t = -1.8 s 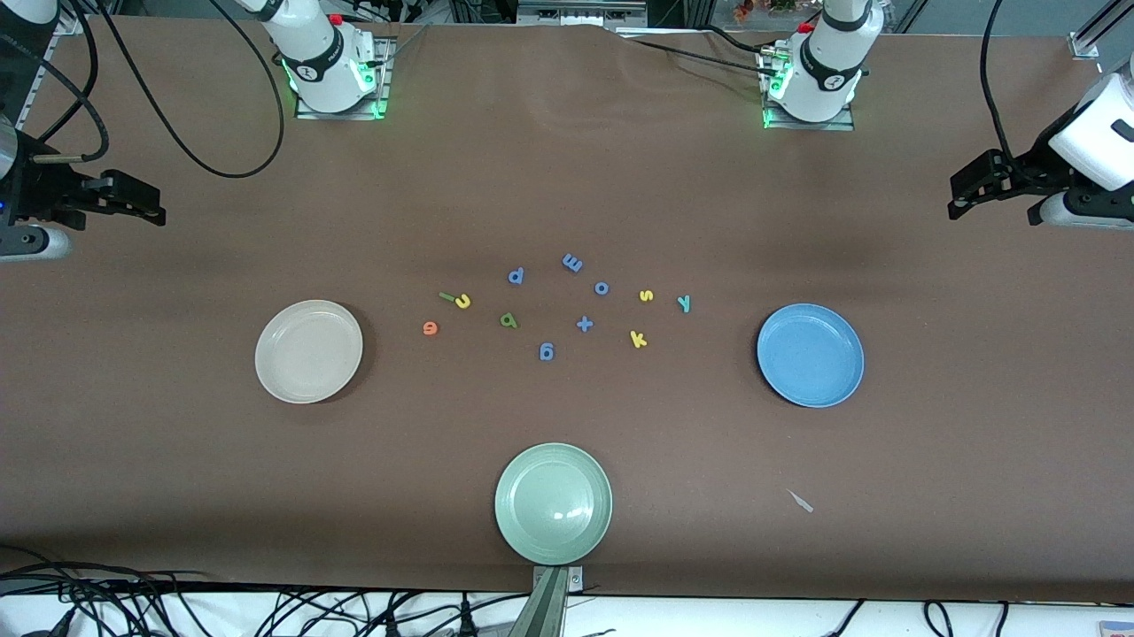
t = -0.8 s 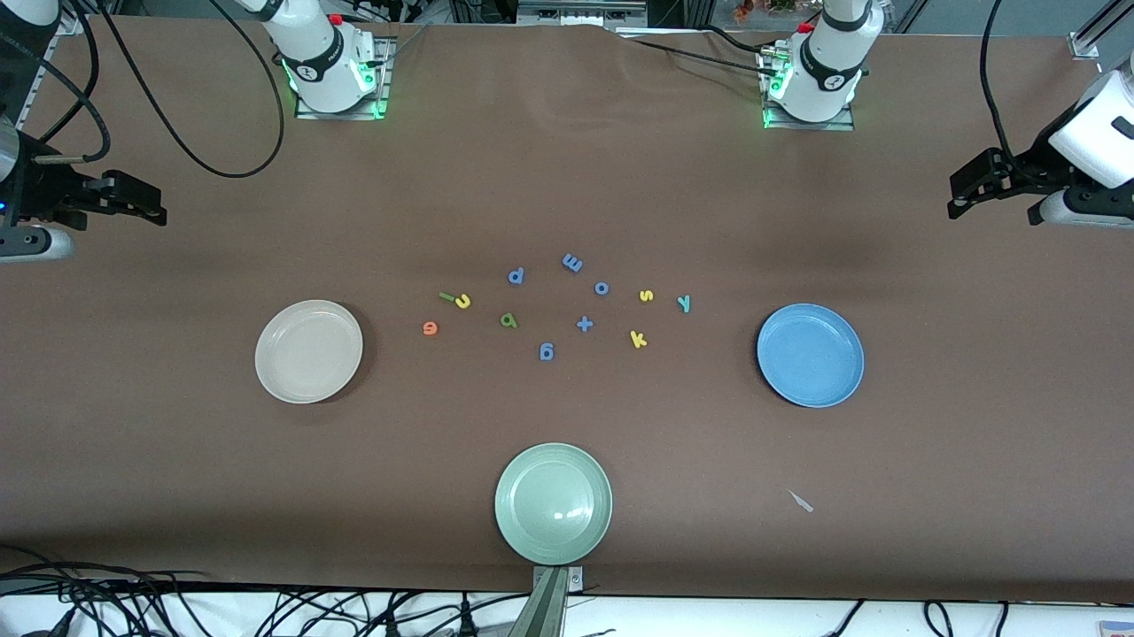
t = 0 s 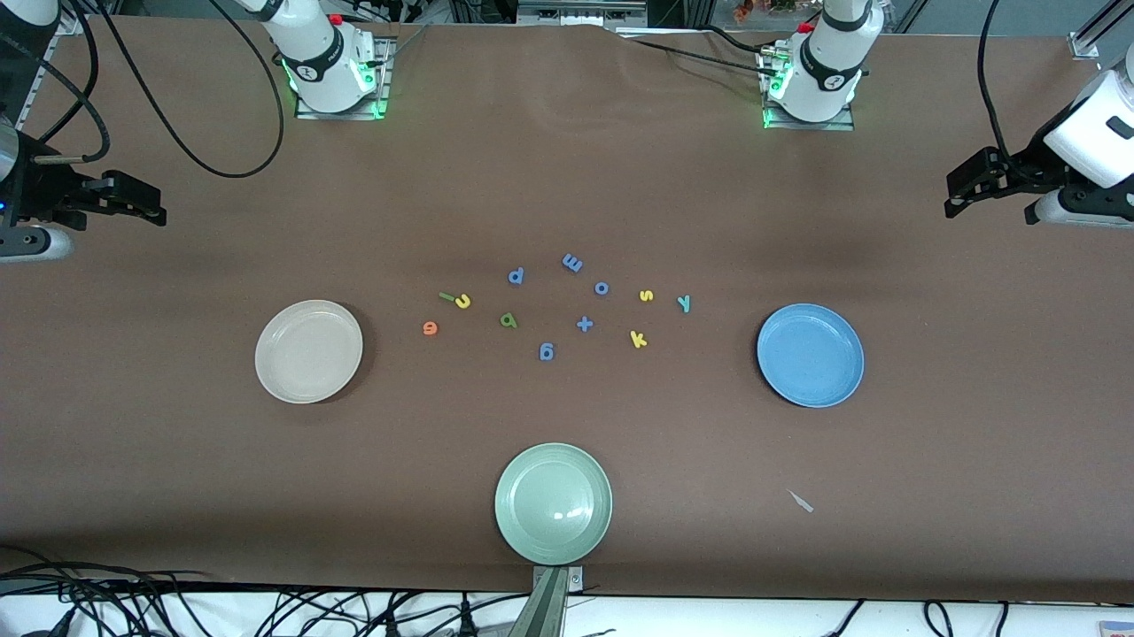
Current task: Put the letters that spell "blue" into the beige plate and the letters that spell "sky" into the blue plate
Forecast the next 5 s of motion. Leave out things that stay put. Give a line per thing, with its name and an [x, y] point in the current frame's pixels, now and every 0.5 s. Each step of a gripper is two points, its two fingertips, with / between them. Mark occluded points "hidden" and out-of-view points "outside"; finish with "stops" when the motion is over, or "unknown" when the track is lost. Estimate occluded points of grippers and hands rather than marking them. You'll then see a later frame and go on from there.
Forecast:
robot's left gripper: [949, 211]/[1023, 216] [948, 211]/[1022, 216] [948, 210]/[1022, 216] [921, 213]/[992, 221] [813, 255]/[872, 271] [732, 306]/[784, 321] [656, 321]/[704, 323] [629, 345]/[673, 335] [620, 337]/[651, 329] [632, 339]/[643, 336] [694, 331]/[707, 330]
robot's right gripper: [90, 224]/[162, 220] [82, 224]/[155, 221] [82, 248]/[148, 247] [206, 287]/[268, 282] [301, 325]/[357, 326] [350, 351]/[401, 355] [386, 349]/[432, 355] [398, 332]/[441, 339] [405, 325]/[445, 332] [413, 326]/[445, 332] [422, 331]/[438, 333]

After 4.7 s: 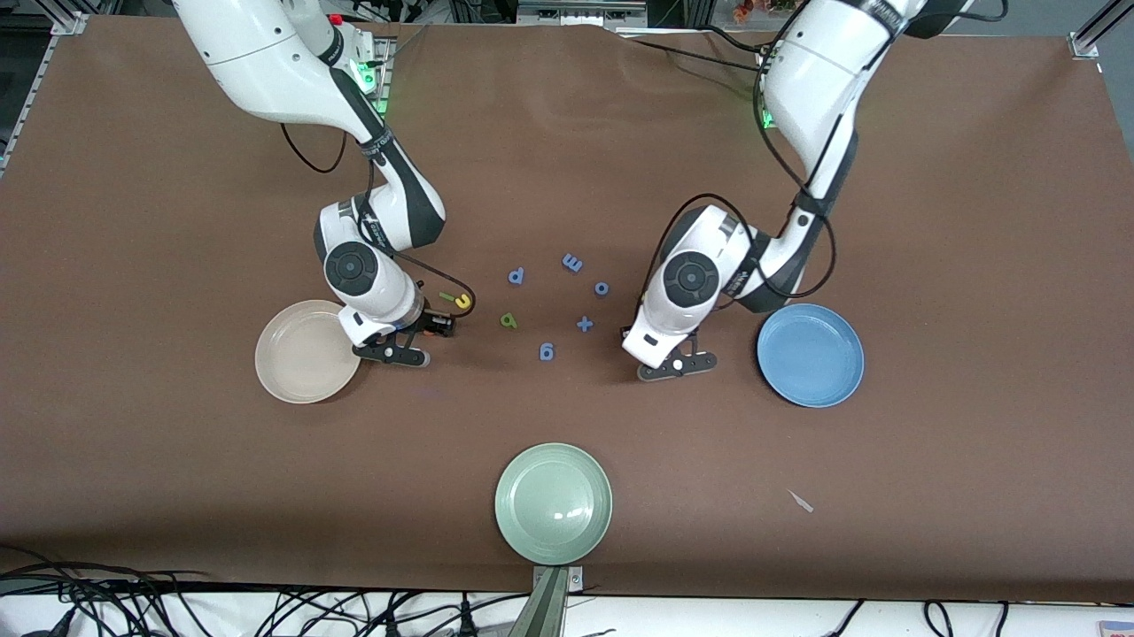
robot's left gripper: [646, 340]/[658, 338] [742, 334]/[755, 335] [795, 334]/[807, 336] [783, 335]/[812, 341] [712, 314]/[760, 324] [664, 296]/[709, 300] [661, 294]/[704, 297] [673, 297]/[692, 298] [697, 305]/[710, 305] [766, 314]/[779, 317] [824, 331]/[836, 335]
robot's right gripper: [416, 328]/[444, 333] [423, 333]/[436, 335] [362, 338]/[376, 339] [318, 331]/[333, 330] [313, 329]/[348, 328] [381, 309]/[415, 315] [415, 291]/[444, 302] [429, 289]/[458, 301] [426, 294]/[456, 305] stops

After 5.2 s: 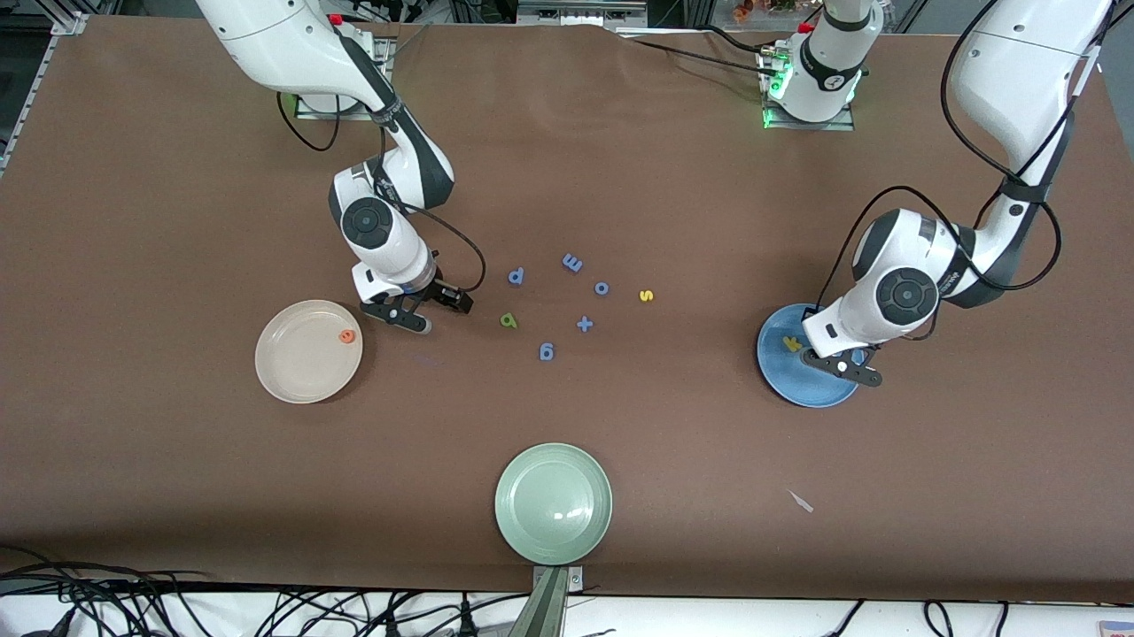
yellow letter s: [647, 296] [647, 296] hidden hidden hidden hidden hidden hidden hidden hidden [781, 368]
robot's left gripper: [820, 332]/[837, 337] [781, 322]/[828, 340] [704, 301]/[752, 313] [637, 292]/[682, 300] [629, 288]/[667, 293] [633, 291]/[658, 294] [651, 303]/[664, 304] [732, 327]/[746, 331] [787, 363]/[801, 368] [775, 362]/[813, 374] [802, 344]/[859, 356]
robot's right gripper: [427, 299]/[456, 310] [425, 296]/[452, 306] [415, 290]/[439, 306] [426, 293]/[442, 317] [435, 289]/[449, 313] [445, 289]/[456, 307] [446, 297]/[449, 300] [400, 312]/[404, 315] [354, 324]/[358, 325] [310, 328]/[330, 331] [367, 309]/[401, 320]

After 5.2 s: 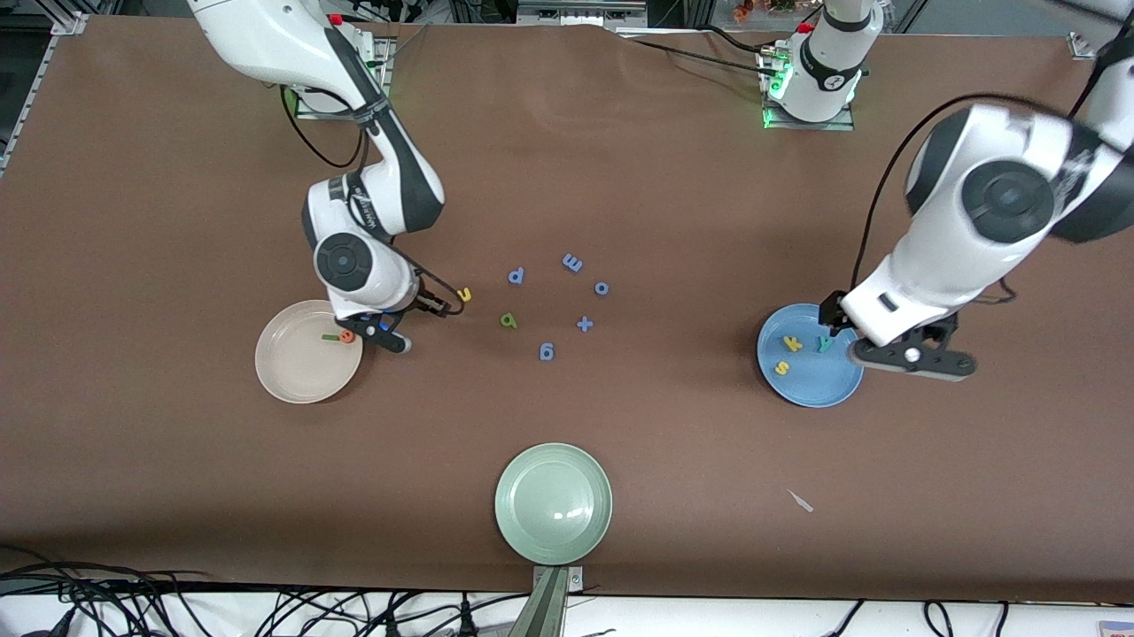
yellow letter u: [464, 294] hidden hidden hidden hidden hidden hidden hidden [333, 347] stops
robot's left gripper: [834, 329]/[899, 339] [915, 292]/[987, 292] [931, 233]/[1003, 233] [937, 220]/[1007, 219] [945, 229]/[1017, 230] [943, 229]/[1015, 230] [940, 228]/[1013, 230] stops
robot's right gripper: [405, 294]/[436, 309] [439, 286]/[465, 306] [444, 281]/[471, 302] [450, 286]/[470, 301] [454, 288]/[470, 301] [458, 292]/[469, 300] [405, 308]/[418, 314] [327, 332]/[343, 334] [321, 329]/[357, 337] [414, 320]/[449, 336] [471, 329]/[501, 349]

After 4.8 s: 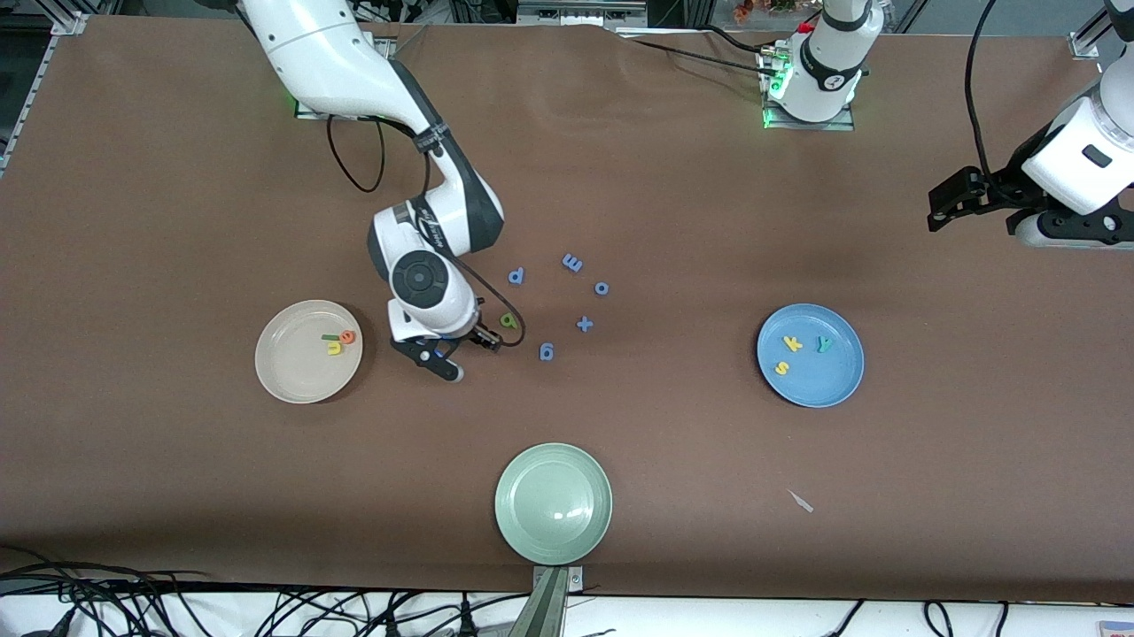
green letter b: [508, 320] hidden hidden hidden hidden hidden hidden hidden hidden hidden [315, 341]
robot's right gripper: [457, 325]/[488, 344] [490, 320]/[518, 342] [500, 311]/[527, 334] [496, 308]/[522, 331] [500, 313]/[520, 331] [497, 321]/[511, 332] [425, 336]/[442, 344] [317, 346]/[338, 351] [285, 336]/[321, 343] [264, 338]/[319, 347] [234, 325]/[296, 333]

